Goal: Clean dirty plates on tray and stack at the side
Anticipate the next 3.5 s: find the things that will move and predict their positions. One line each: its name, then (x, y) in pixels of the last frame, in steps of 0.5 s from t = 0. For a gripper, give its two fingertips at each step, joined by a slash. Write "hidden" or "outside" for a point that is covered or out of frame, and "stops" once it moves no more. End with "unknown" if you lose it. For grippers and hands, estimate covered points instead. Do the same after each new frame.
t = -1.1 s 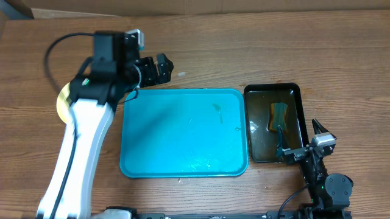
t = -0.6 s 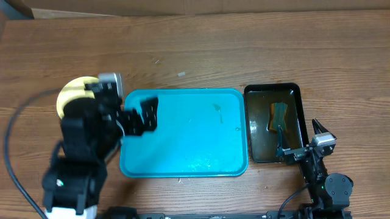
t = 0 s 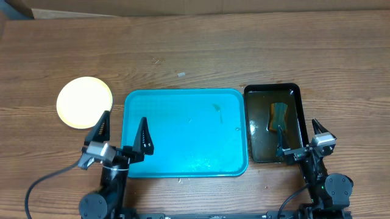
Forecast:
robot's left gripper: (109, 111)/(143, 117) (114, 127)/(144, 126) stops

